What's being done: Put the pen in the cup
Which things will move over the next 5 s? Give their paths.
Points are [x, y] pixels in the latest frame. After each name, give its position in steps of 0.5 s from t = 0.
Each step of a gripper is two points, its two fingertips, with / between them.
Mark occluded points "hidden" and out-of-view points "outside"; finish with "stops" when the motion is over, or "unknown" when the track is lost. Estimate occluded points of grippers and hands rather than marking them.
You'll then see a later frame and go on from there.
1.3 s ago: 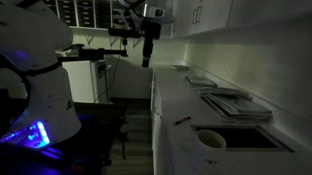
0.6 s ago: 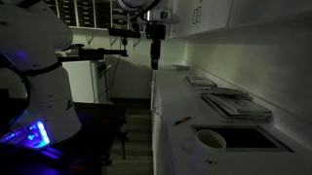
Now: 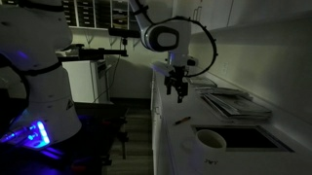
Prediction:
orange and black pen: [183, 121] [183, 121] [184, 121] [184, 121] [184, 116] [188, 112] [196, 113] [204, 111] [208, 111] [210, 116] [211, 123]
gripper: [180, 102]/[169, 95] [192, 120]/[179, 112] [193, 123]/[186, 117] [192, 121]/[189, 119] [196, 116]/[194, 114] [200, 114]/[199, 112] [208, 117]/[209, 116] [218, 110]/[221, 109] [218, 107]/[222, 107] [211, 103]/[217, 104] [205, 112]/[213, 113]

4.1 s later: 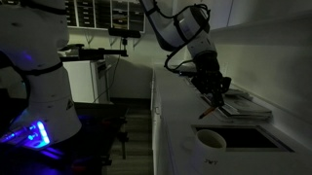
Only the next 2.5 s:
orange and black pen: [210, 111] [211, 118] [212, 125] [216, 123] [209, 123] [205, 123]
gripper: [216, 106]/[221, 106] [210, 103]/[217, 104] [207, 115]/[214, 116] [218, 105]/[225, 106] [211, 105]/[218, 106] [203, 109]/[221, 113]

